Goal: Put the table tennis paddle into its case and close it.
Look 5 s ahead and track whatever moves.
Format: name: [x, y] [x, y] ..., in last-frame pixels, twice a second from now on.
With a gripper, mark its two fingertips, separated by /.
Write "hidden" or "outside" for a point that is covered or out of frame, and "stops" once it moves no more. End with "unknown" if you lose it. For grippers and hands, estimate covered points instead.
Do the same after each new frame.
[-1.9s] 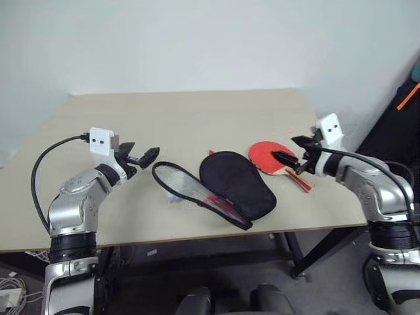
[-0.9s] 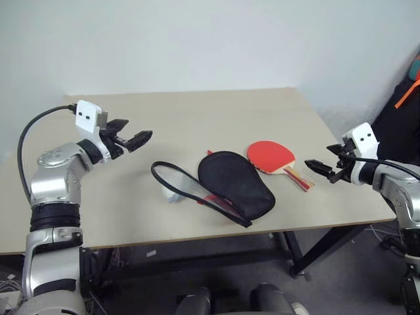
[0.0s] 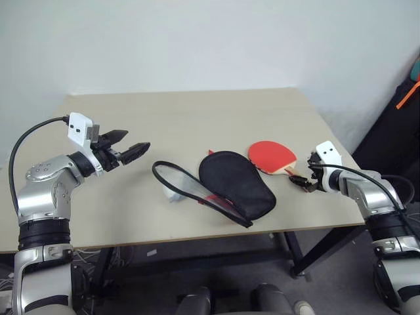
red table tennis paddle: [278, 163] [278, 163] [278, 161] [261, 144] [239, 165] [235, 174] [231, 175] [230, 175] [231, 176] stops
left gripper: [128, 131]/[150, 143] [128, 135]/[150, 146] [128, 133]/[150, 145] [130, 133]/[152, 144] [134, 132]/[156, 144] [133, 131]/[156, 143] [133, 131]/[155, 142] [133, 131]/[154, 143] [133, 131]/[155, 143] [131, 141]/[149, 153] [137, 173]/[144, 180]
right gripper: [289, 178]/[308, 162] [283, 182]/[299, 165] [287, 175]/[296, 169] [270, 162]/[280, 157] [250, 183]/[259, 176] [248, 193]/[256, 184] [245, 195]/[252, 184] [244, 195]/[251, 185] [241, 195]/[251, 183] [260, 168]/[275, 153] [282, 149]/[299, 130]

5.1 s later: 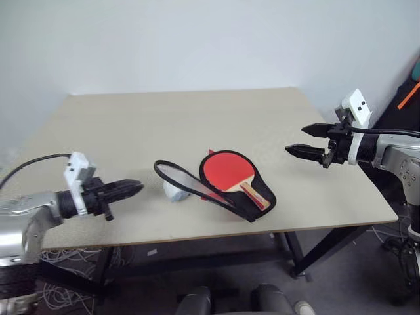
red table tennis paddle: [234, 177] [236, 177] [238, 177] [238, 177] [238, 177] [238, 177] [238, 176] [237, 176] [236, 184] [232, 205] [227, 211]
red and black paddle case: [220, 186] [238, 177] [240, 183] [240, 183] [240, 183] [240, 183] [240, 183] [239, 182] [239, 192] [233, 217] [227, 223]
white and blue plush zipper charm: [175, 188] [179, 186] [181, 185] stops
left gripper: [140, 182]/[144, 186] [243, 159]/[249, 163] [241, 184]/[250, 188] [244, 190]/[251, 193] [247, 195]/[252, 198] [250, 196]/[254, 199] [251, 194]/[254, 197] [238, 200]/[242, 203] [235, 213]/[238, 216] [219, 236]/[222, 241] [208, 245]/[211, 249]
right gripper: [285, 148]/[301, 129] [281, 142]/[297, 123] [277, 145]/[295, 127] [273, 147]/[290, 130] [269, 150]/[286, 132] [265, 151]/[282, 135] [262, 150]/[279, 134] [260, 149]/[278, 133] [257, 146]/[275, 129] [251, 152]/[268, 135] [249, 156]/[264, 138]

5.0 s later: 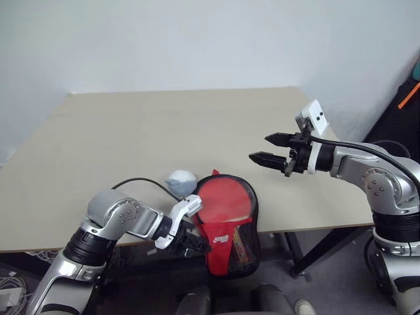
red table tennis paddle: [227, 211] [228, 211] [228, 209] [228, 209] [228, 209] [228, 209] [226, 210] [224, 211] [220, 211] [214, 211] [213, 211]
red and black paddle case: [227, 223] [228, 222] [228, 220] [228, 220] [228, 220] [228, 220] [227, 221] [225, 221] [221, 221] [215, 221] [213, 220]
white and blue plush zipper charm: [182, 183] [181, 183] [180, 183] [181, 183] [182, 183] [184, 184] [182, 189] [180, 193] [176, 184] [172, 174] [173, 173]
left gripper: [208, 245]/[211, 249] [210, 233]/[214, 239] [205, 191]/[213, 198] [189, 150]/[203, 159] [179, 157]/[194, 164] [174, 165]/[189, 169] [178, 176]/[192, 182] [180, 186]/[192, 192] [175, 179]/[183, 181] [171, 170]/[179, 171] [172, 169]/[180, 169]
right gripper: [249, 156]/[264, 138] [246, 156]/[262, 139] [242, 157]/[259, 140] [235, 162]/[249, 148] [228, 172]/[236, 164] [220, 182]/[225, 178] [220, 188]/[224, 184] [220, 192]/[224, 189] [219, 193]/[223, 190] [215, 192]/[219, 189] [208, 191]/[212, 188]

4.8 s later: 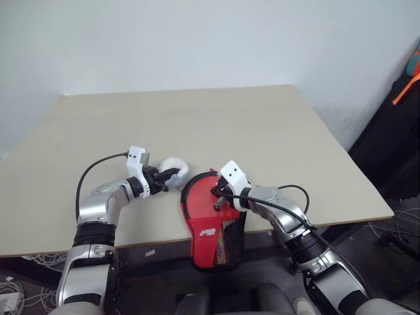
white and blue plush zipper charm: [173, 173] [173, 173] [174, 171] [184, 159] [202, 150] [220, 160] [228, 173] [230, 177] stops
left gripper: [173, 169]/[180, 169] [172, 169]/[180, 170] [172, 167]/[180, 168] [183, 157]/[190, 157] [201, 148]/[208, 148] [220, 158]/[226, 162] [230, 166]/[235, 174] [233, 162]/[241, 176] [218, 153]/[225, 163] [199, 158]/[204, 161] [199, 180]/[203, 183]
right gripper: [211, 190]/[215, 187] [204, 193]/[208, 190] [199, 195]/[203, 192] [199, 195]/[203, 192] [199, 195]/[203, 191] [202, 195]/[206, 191] [211, 194]/[215, 191] [227, 194]/[231, 190] [234, 191]/[242, 177] [229, 186]/[242, 164] [226, 179]/[237, 165]

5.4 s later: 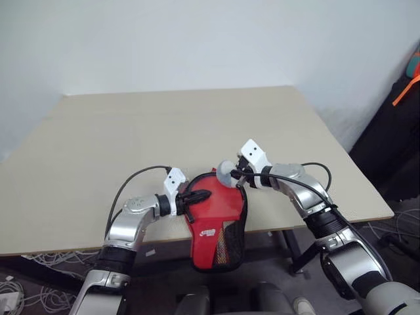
red table tennis paddle: [215, 211] [215, 211] [215, 211] [216, 211] [218, 211] [220, 211] [222, 212] [222, 217] stops
red and black paddle case: [216, 221] [216, 221] [216, 221] [216, 221] [218, 221] [220, 221] [221, 223] [220, 229] stops
white and blue plush zipper charm: [229, 174] [229, 170] [231, 168] [238, 166] [260, 176] [274, 204] [279, 241] [274, 250] [270, 260] [266, 269] [264, 281]
left gripper: [208, 191]/[211, 194] [217, 190]/[220, 193] [220, 191]/[223, 195] [220, 194]/[223, 197] [222, 194]/[225, 197] [223, 194]/[227, 198] [223, 194]/[227, 198] [222, 195]/[225, 198] [225, 197]/[228, 200] [228, 199]/[231, 203] [231, 201]/[235, 205]
right gripper: [230, 173]/[236, 166] [230, 168]/[236, 162] [232, 166]/[237, 160] [240, 165]/[245, 159] [263, 175]/[268, 168] [279, 205]/[282, 196] [287, 244]/[287, 233] [282, 251]/[281, 240] [279, 262]/[277, 250] [275, 273]/[273, 260] [276, 287]/[274, 274]

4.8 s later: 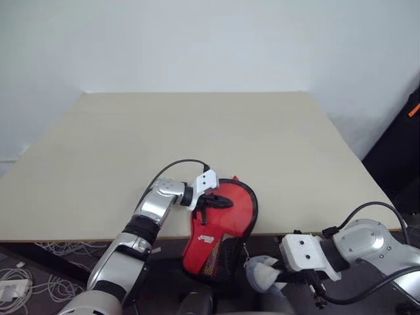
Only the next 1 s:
white and blue plush zipper charm: [264, 275] [257, 287] [244, 297]
right gripper: [273, 279]/[271, 266] [274, 293]/[272, 276] [270, 302]/[269, 279]

